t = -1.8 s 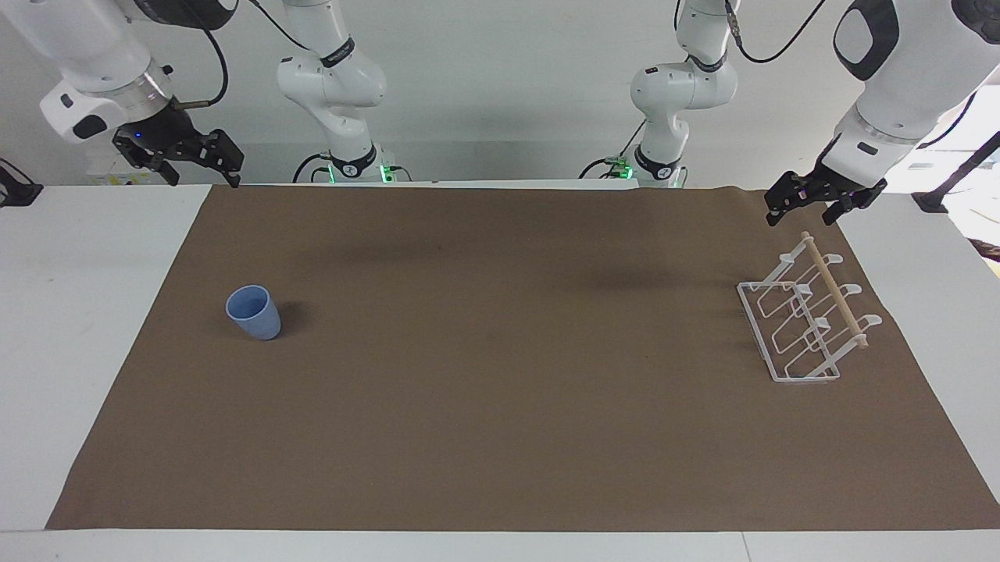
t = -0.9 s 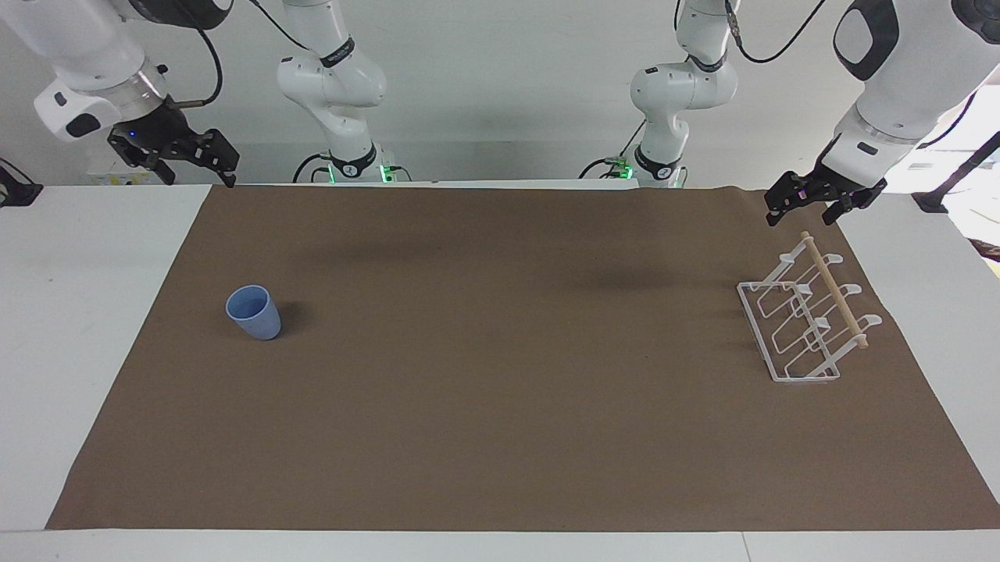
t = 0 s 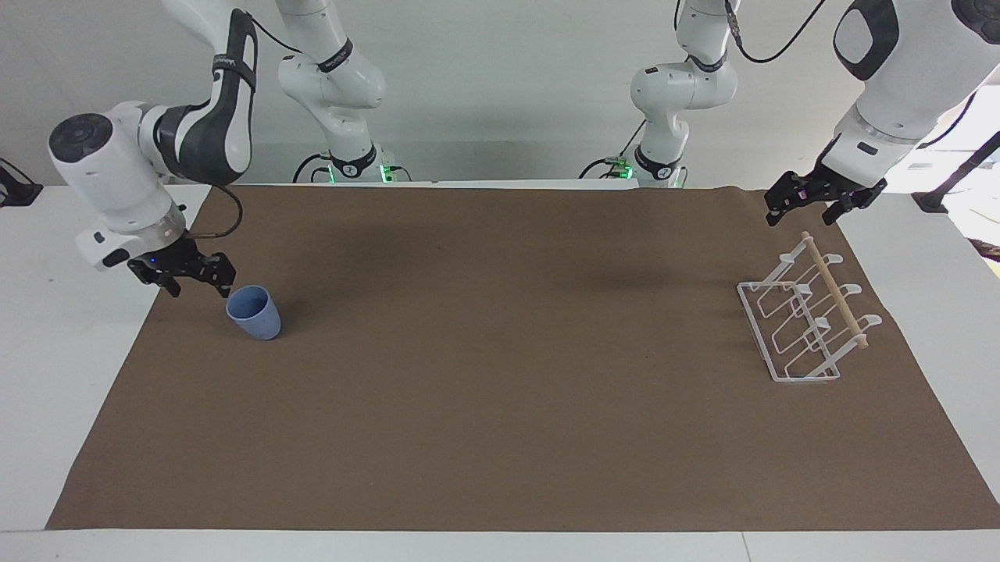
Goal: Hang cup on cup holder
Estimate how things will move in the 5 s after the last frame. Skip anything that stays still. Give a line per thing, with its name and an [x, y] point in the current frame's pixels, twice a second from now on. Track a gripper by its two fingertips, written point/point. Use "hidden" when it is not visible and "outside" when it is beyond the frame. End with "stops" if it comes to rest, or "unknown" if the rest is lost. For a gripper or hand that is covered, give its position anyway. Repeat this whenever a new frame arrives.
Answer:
blue plastic cup: [253, 312] [253, 312] [253, 312] [255, 301] [327, 257] [427, 215] [499, 196] [534, 189] [532, 191] [543, 192] [546, 193]
robot's left gripper: [774, 220]/[827, 218] [774, 220]/[827, 218] [774, 220]/[827, 218] [774, 220]/[827, 218] [772, 222]/[823, 217] [741, 233]/[771, 207] [681, 234]/[688, 196] [608, 221]/[605, 182] [577, 203]/[575, 165] [569, 208]/[567, 170] [567, 219]/[564, 181]
robot's right gripper: [187, 292]/[232, 293] [213, 304]/[254, 303] [231, 309]/[255, 308] [242, 306]/[244, 305] [312, 258]/[314, 257] [410, 229]/[411, 228] [489, 206]/[490, 205] [517, 199]/[517, 198] [514, 201]/[515, 200] [525, 204]/[526, 203] [529, 203]/[529, 202]

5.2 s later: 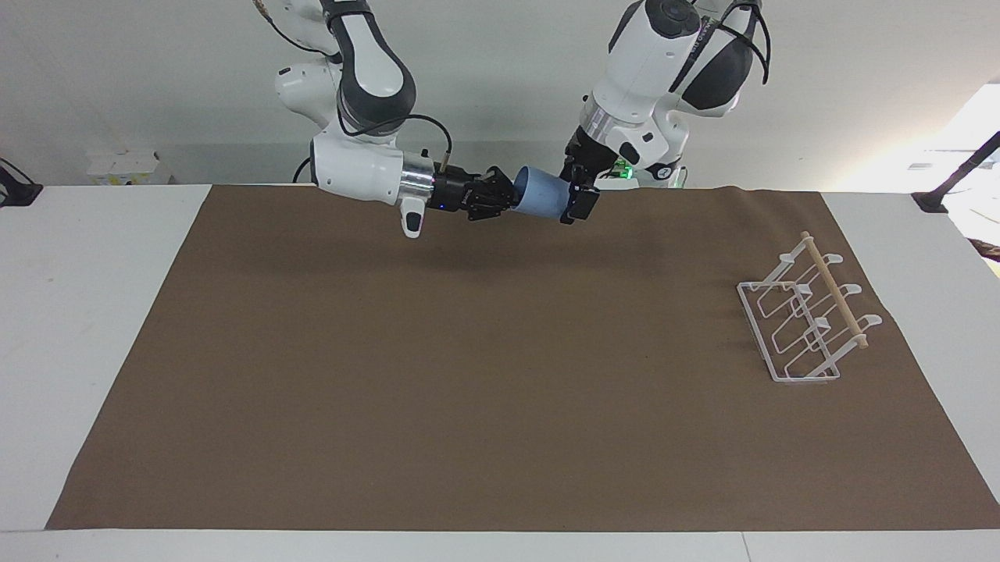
blue plastic cup: [545, 194] [544, 194] [546, 194] [561, 196] [624, 203] [689, 224] [794, 272] [853, 304] [839, 306] [833, 309] [813, 329]
robot's left gripper: [566, 221]/[564, 183] [561, 221]/[559, 193] [560, 221]/[559, 193] [572, 220]/[571, 192] [643, 224]/[644, 195] [711, 239]/[715, 207] [821, 285]/[819, 248] [887, 326]/[877, 286] [866, 321]/[857, 283] stops
robot's right gripper: [529, 203]/[529, 202] [528, 204]/[529, 202] [527, 205]/[530, 202] [494, 225]/[514, 201] [357, 267]/[394, 248] [230, 233]/[283, 222] [181, 180]/[239, 174] [193, 190]/[250, 183] [186, 186]/[243, 180] stops

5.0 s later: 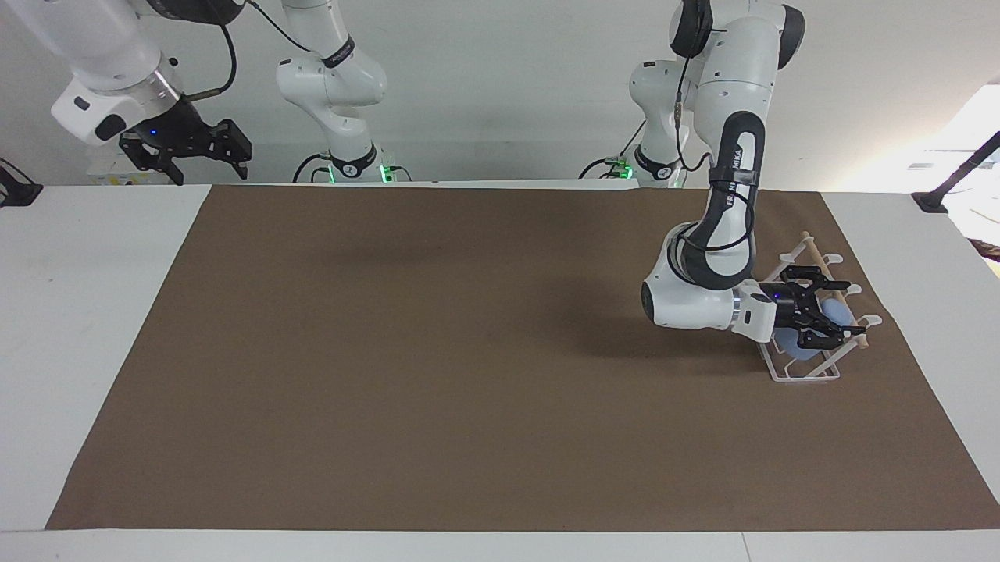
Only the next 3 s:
robot's left gripper: [865, 325]/[853, 286] [859, 328]/[842, 281] [898, 302]/[884, 250] [903, 258]/[913, 206] [821, 253]/[861, 221] [792, 232]/[843, 219] [755, 223]/[806, 222]

